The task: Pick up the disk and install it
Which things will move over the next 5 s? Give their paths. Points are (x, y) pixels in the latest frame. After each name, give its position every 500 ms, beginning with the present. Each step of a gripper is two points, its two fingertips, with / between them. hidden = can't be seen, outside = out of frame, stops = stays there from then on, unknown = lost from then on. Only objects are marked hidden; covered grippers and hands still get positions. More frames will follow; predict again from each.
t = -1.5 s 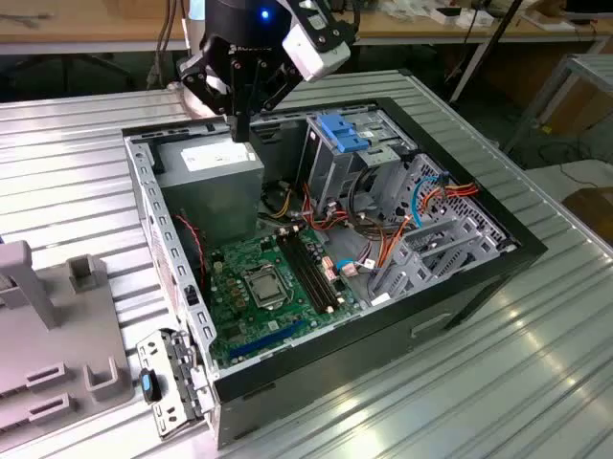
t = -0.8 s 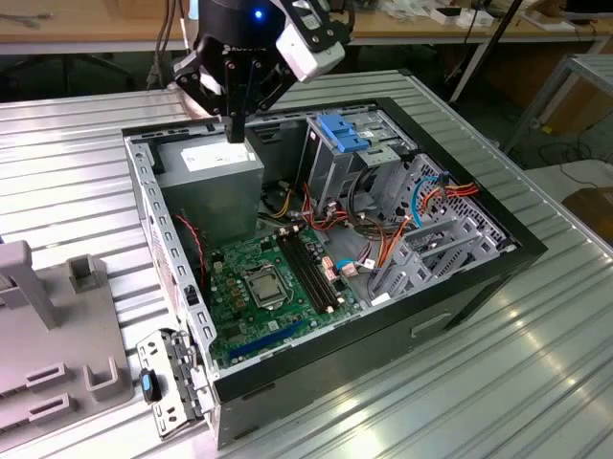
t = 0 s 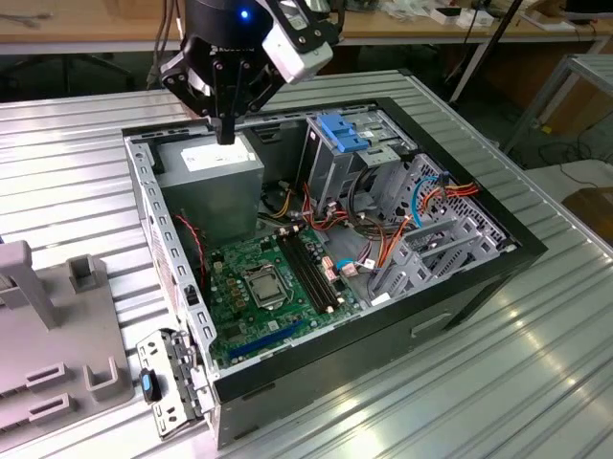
gripper: (230, 141)/(230, 141) (224, 142)/(223, 142) (216, 142)/(215, 143) (199, 144)/(198, 144) (180, 145)/(180, 145) (166, 146)/(165, 146) (146, 148)/(146, 148) (125, 149)/(124, 150) (108, 152)/(107, 152) (89, 154)/(89, 154) (68, 156)/(68, 157)

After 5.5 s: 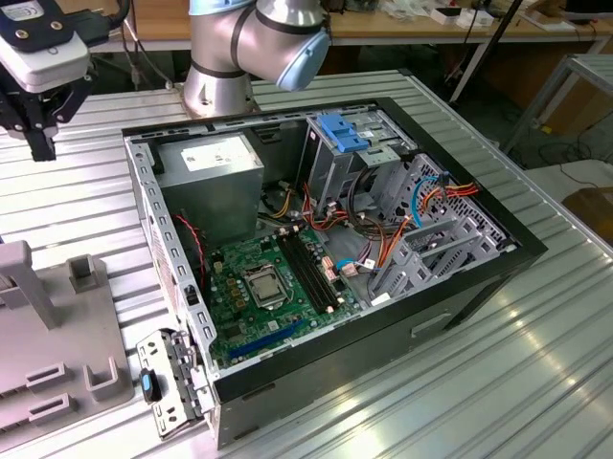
gripper: (54, 159)/(53, 159) (39, 161)/(38, 161) (22, 164)/(21, 164) (2, 167)/(1, 167) outside outside outside outside outside outside outside

